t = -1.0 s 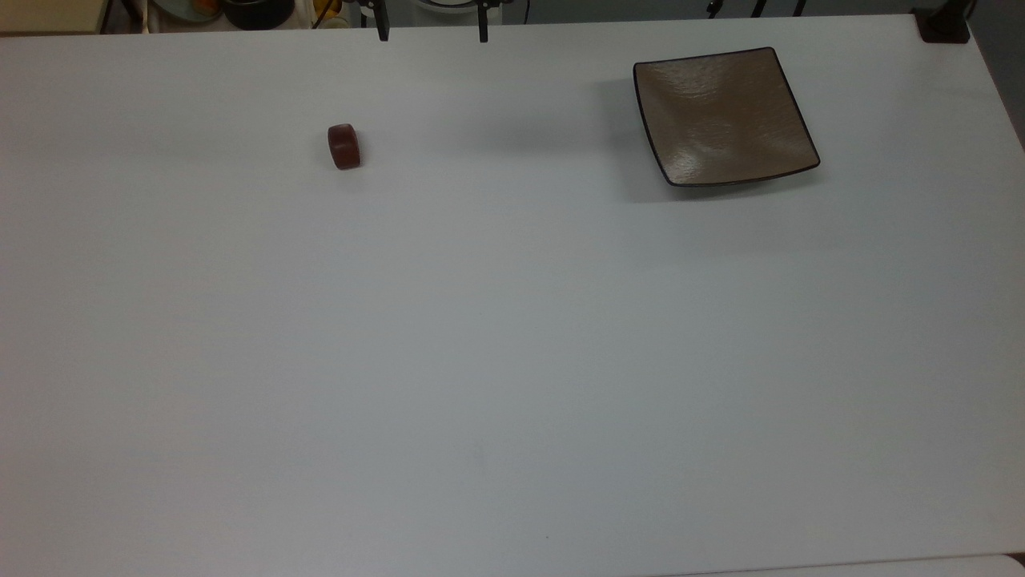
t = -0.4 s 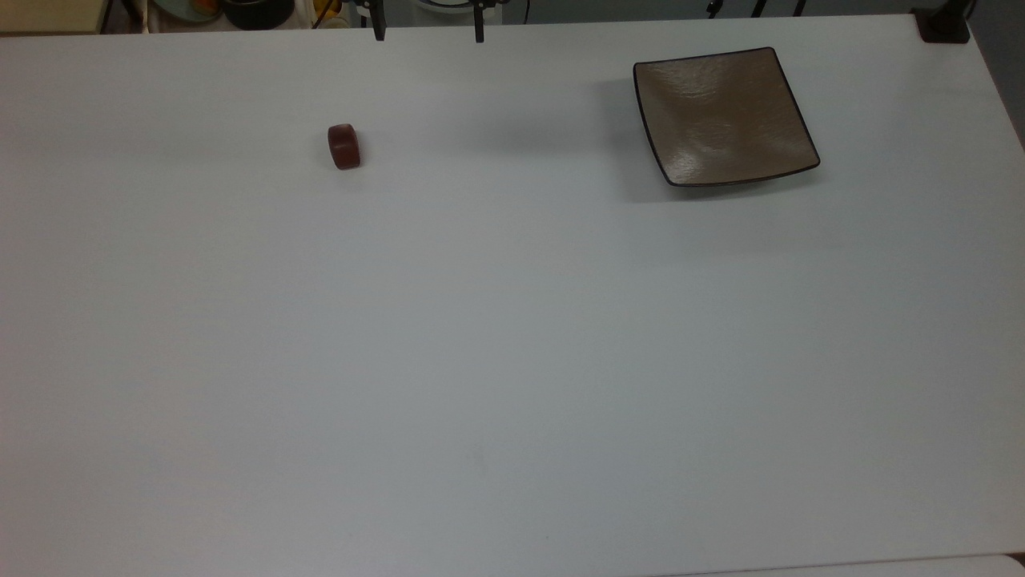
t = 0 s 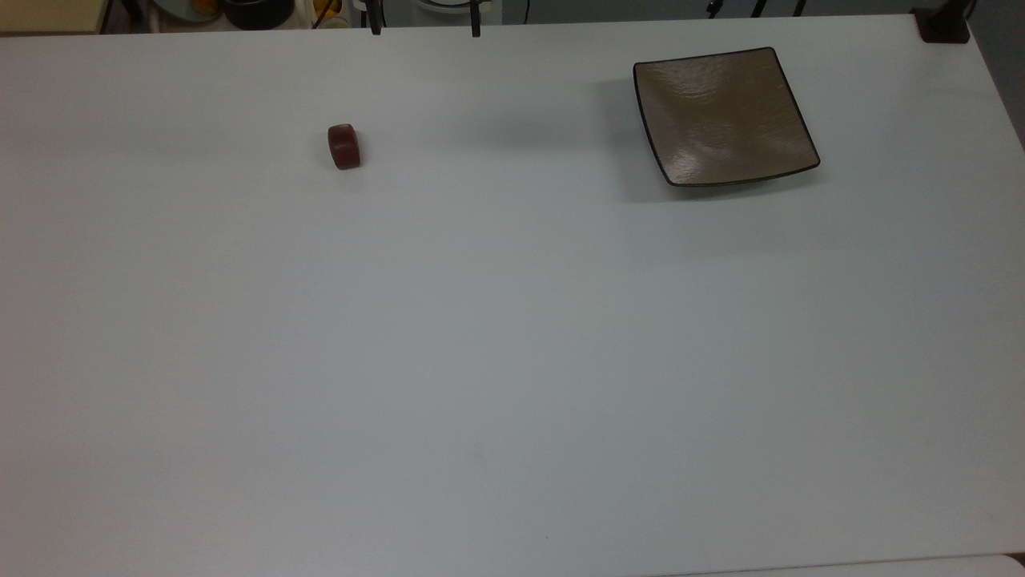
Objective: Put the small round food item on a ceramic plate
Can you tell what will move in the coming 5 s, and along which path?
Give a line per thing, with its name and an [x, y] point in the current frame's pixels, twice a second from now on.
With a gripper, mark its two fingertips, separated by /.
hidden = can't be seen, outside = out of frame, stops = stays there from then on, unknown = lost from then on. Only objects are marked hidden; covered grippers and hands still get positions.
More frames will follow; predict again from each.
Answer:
small round reddish-brown food item: [344, 146] [344, 146] [344, 146] [344, 146] [344, 146] [344, 146] [345, 146] [340, 143] [346, 109] [432, 35] [580, 8]
gripper: [381, 28]/[471, 30] [356, 32]/[440, 36] [300, 35]/[376, 36] [286, 75]/[356, 77] [291, 107]/[358, 104] [297, 131]/[362, 126] [311, 145]/[362, 140] [334, 151]/[351, 149] [321, 119]/[340, 116] [416, 30]/[439, 23] outside

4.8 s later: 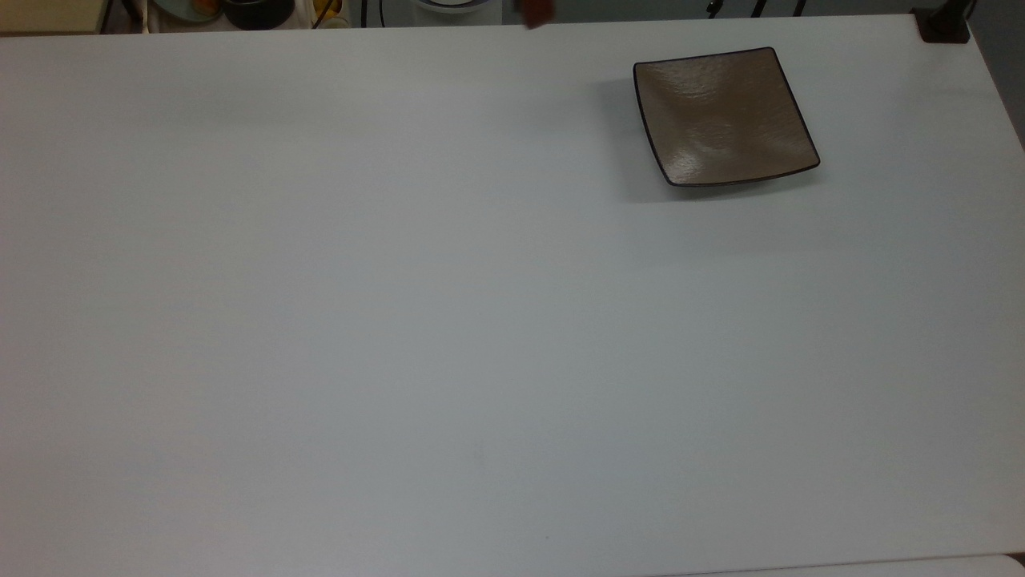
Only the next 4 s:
small round reddish-brown food item: [536, 2] [656, 19] [727, 51] [718, 101] [715, 123] stops
gripper: [528, 3]/outside outside [716, 54]/[736, 47] [703, 113]/[722, 108] [694, 127]/[731, 117] [682, 119]/[749, 106] [568, 8]/[656, 14] outside [397, 14]/[489, 6]

